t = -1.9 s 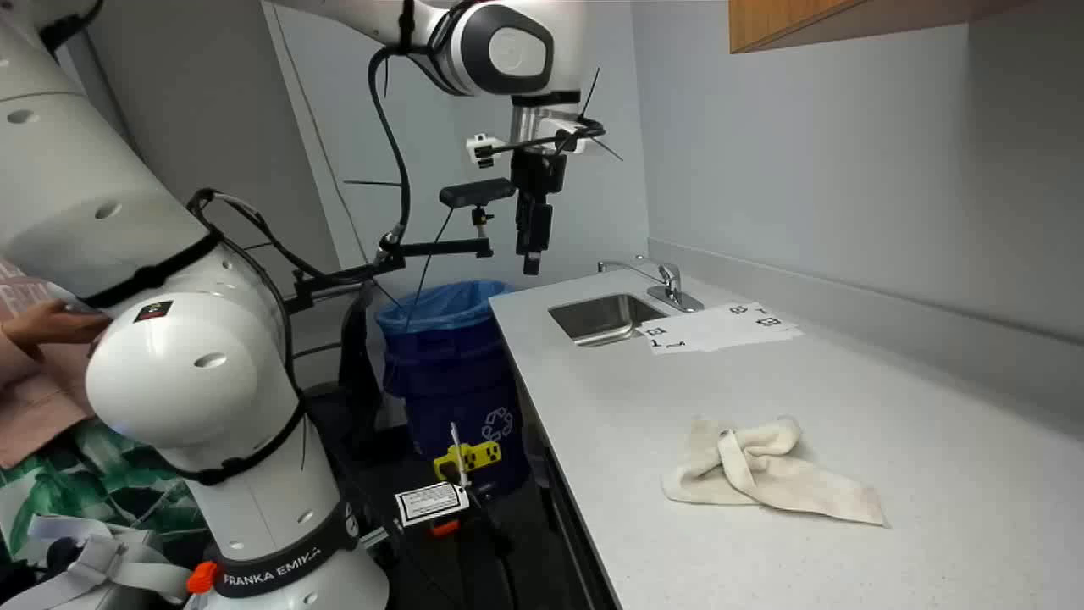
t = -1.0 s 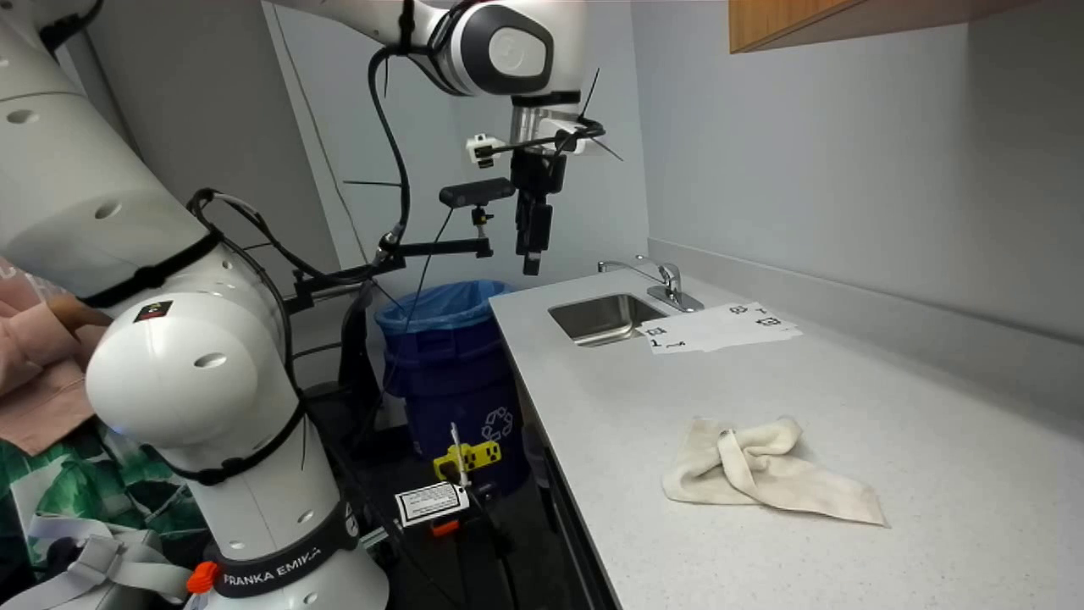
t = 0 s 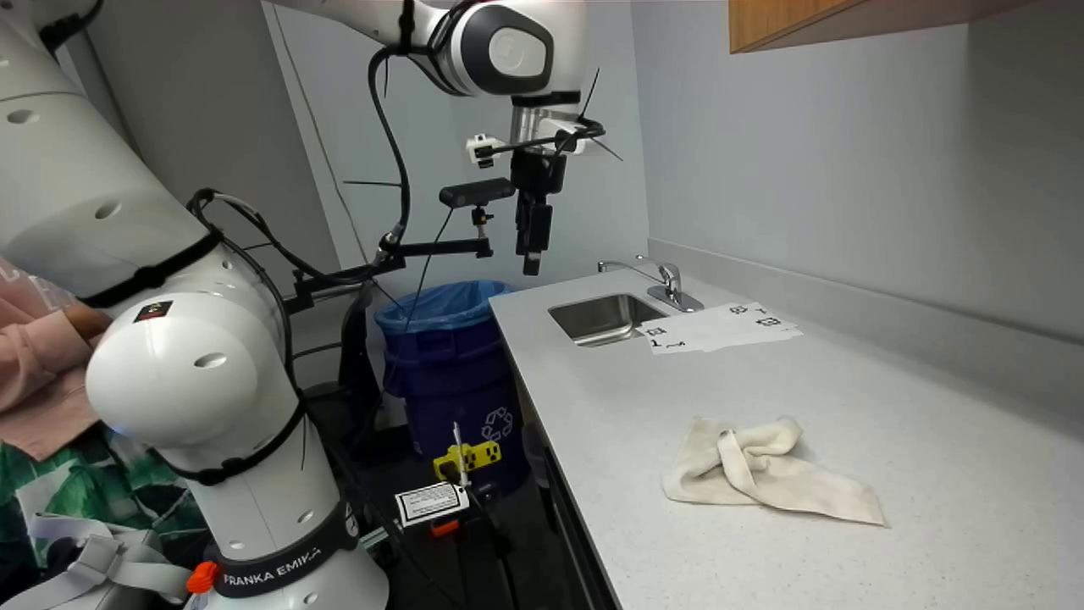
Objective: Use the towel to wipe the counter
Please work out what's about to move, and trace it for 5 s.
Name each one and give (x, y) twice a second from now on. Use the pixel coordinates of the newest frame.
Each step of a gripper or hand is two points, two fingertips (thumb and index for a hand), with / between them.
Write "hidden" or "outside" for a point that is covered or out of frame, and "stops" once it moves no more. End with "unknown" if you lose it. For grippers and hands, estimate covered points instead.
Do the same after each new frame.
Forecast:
human hand: (112, 302)/(135, 315) (115, 303)/(139, 317) (110, 300)/(134, 313) (118, 311)/(142, 324) (110, 346)/(132, 359) outside outside outside outside outside (103, 339)/(129, 351)
gripper: (532, 274)/(524, 256) (532, 274)/(524, 256) (532, 274)/(524, 256) (535, 274)/(528, 256) (556, 281)/(550, 262) (614, 312)/(604, 293) (661, 347)/(649, 325) (661, 351)/(650, 328) (702, 403)/(687, 376) (736, 447)/(712, 417) (740, 440)/(708, 414)

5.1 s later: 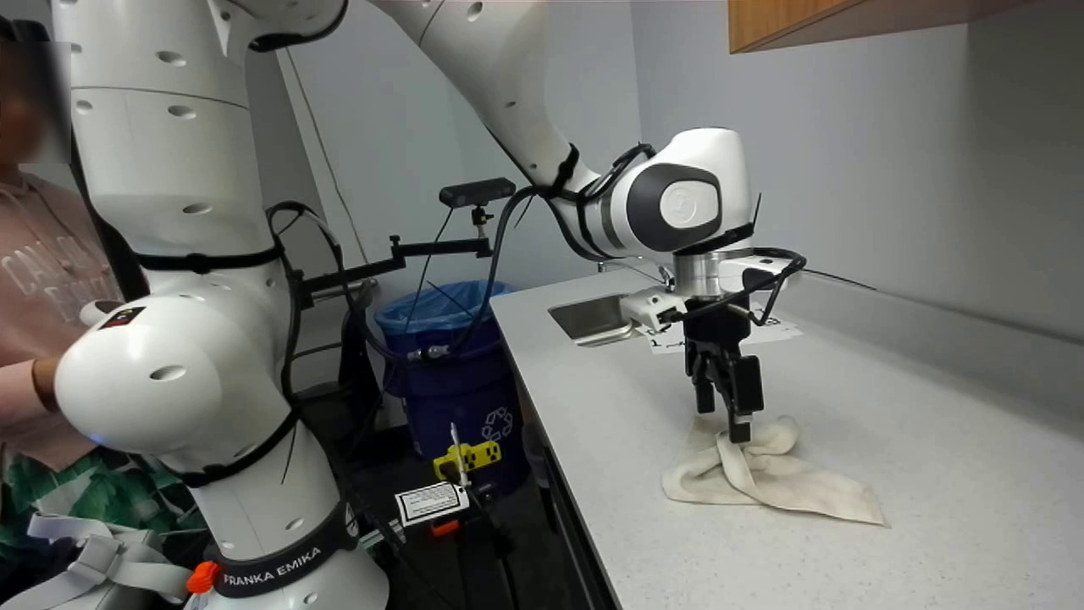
cream towel: (767, 473) (767, 473) (767, 473) (766, 471) (765, 464) (742, 444) (694, 414) (654, 406) (674, 413) (763, 431) (820, 447)
gripper: (740, 440)/(708, 414) (751, 436)/(716, 410) (777, 463)/(737, 433) (771, 468)/(749, 453) (771, 452)/(766, 448) (747, 427)/(743, 425) (689, 402)/(685, 401) (645, 400)/(641, 399) (676, 405)/(671, 403) (766, 420)/(761, 418) (828, 437)/(823, 434)

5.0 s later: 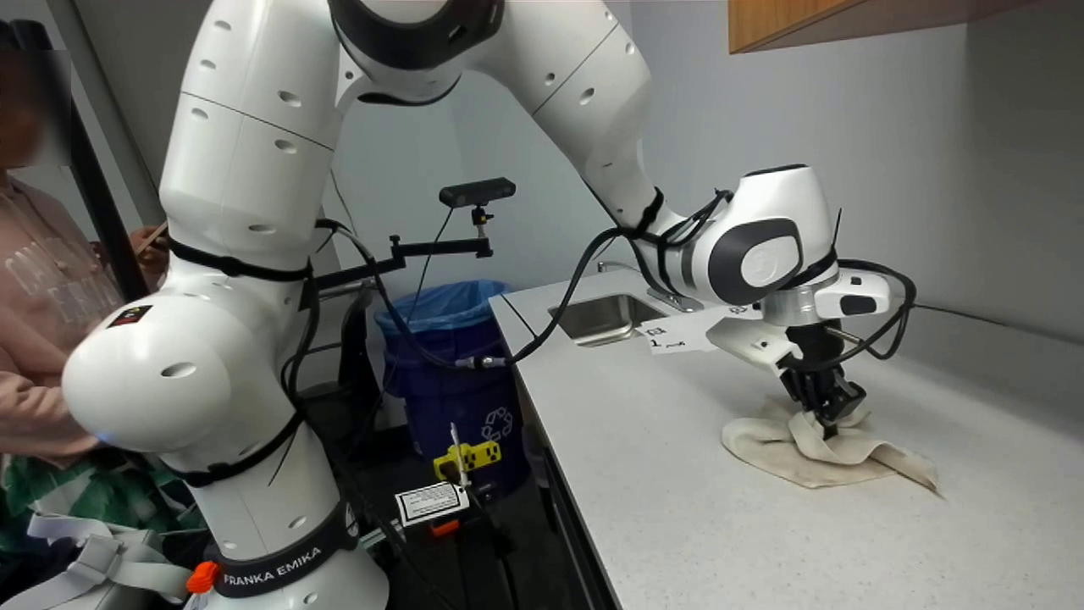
cream towel: (820, 447) (748, 421) (678, 400) (652, 409) (674, 416) (674, 413) (674, 410) (669, 408) (652, 408) (710, 413) (753, 417)
gripper: (828, 437)/(823, 434) (764, 410)/(760, 408) (678, 393)/(674, 391) (642, 403)/(639, 401) (697, 412)/(692, 409) (756, 407)/(752, 404) (719, 409)/(715, 406) (651, 400)/(647, 398) (637, 401)/(633, 398) (718, 402)/(713, 400) (772, 398)/(768, 395)

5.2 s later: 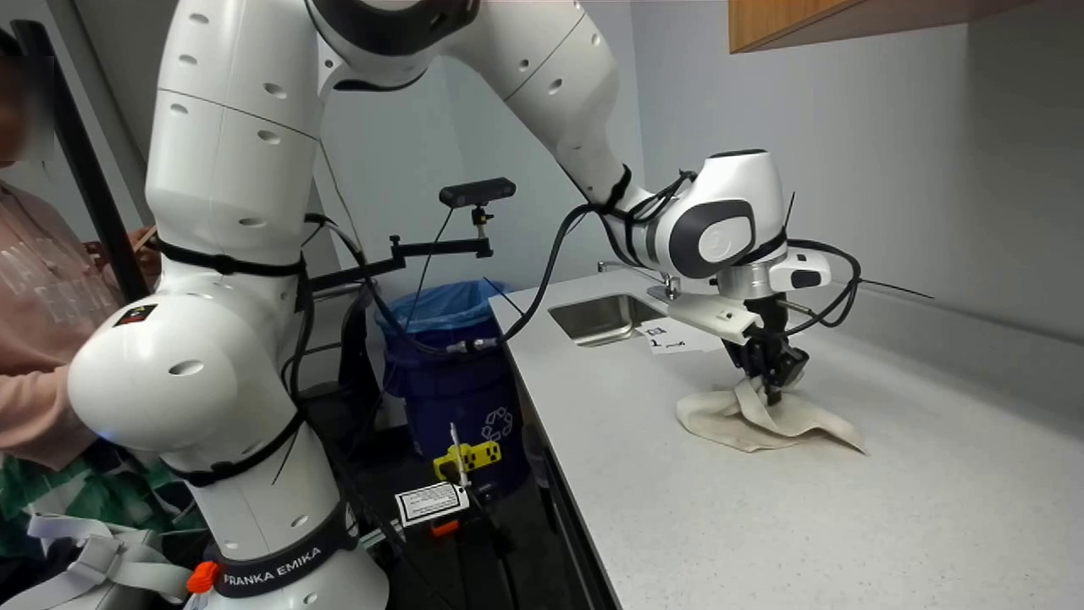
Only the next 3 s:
human hand: outside outside (72, 269)/(111, 284) (20, 244)/(59, 241) stops
gripper: (774, 402)/(761, 396) (753, 411)/(716, 392) (719, 415)/(676, 392) (685, 417)/(645, 392) (656, 393)/(617, 373) (668, 360)/(626, 346) (667, 357)/(625, 343)

